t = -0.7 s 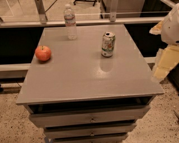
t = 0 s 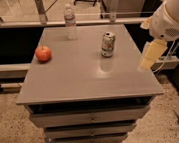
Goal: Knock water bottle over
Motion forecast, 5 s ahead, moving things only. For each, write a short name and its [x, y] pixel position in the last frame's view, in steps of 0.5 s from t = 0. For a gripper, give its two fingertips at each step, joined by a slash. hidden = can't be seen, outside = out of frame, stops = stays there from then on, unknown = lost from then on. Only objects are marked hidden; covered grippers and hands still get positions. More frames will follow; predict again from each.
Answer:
clear plastic water bottle: [71, 23] [71, 23] [71, 23] [71, 23] [71, 23] [71, 23] [71, 23] [71, 23] [71, 23] [73, 21] [76, 18]
robot gripper with yellow fingers: [142, 70]/[141, 26] [116, 52]/[121, 14] [108, 46]/[115, 10] [96, 44]/[106, 12] [82, 40]/[94, 15] [73, 34]/[84, 15] [66, 30]/[77, 15] [63, 27]/[72, 15] [63, 25]/[70, 16] [67, 23]/[71, 16] [72, 23]/[74, 12]

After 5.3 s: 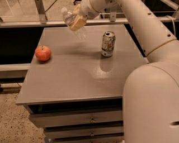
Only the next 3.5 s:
clear plastic water bottle: [74, 24] [74, 38] [76, 52] [76, 58] [75, 58] stops
robot gripper with yellow fingers: [72, 29]/[71, 17] [74, 44]/[68, 33] [77, 59]/[67, 50] [78, 66]/[67, 57] [80, 67]/[63, 56] [85, 68]/[61, 51] [92, 65]/[64, 42] [99, 60]/[84, 27]

